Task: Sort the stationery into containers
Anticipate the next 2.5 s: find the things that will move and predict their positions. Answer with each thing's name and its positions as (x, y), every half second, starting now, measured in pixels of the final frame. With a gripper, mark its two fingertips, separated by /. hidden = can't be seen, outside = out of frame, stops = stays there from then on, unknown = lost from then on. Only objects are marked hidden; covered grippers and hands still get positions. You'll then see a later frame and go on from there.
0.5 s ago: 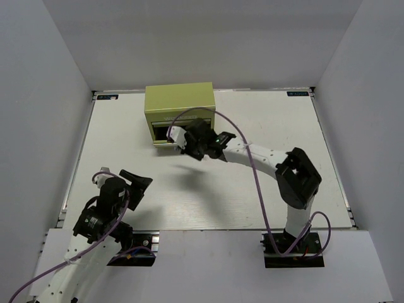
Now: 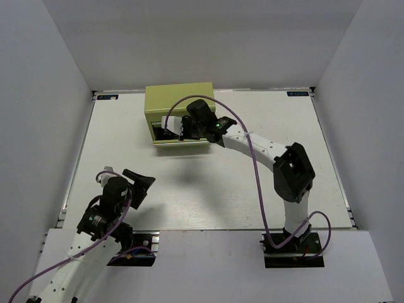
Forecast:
robot's right gripper: (184, 130)/(184, 130) (185, 134)/(185, 126) (181, 140)/(181, 140) (184, 151)/(184, 151) (187, 138)/(187, 138) (188, 137)/(188, 137)

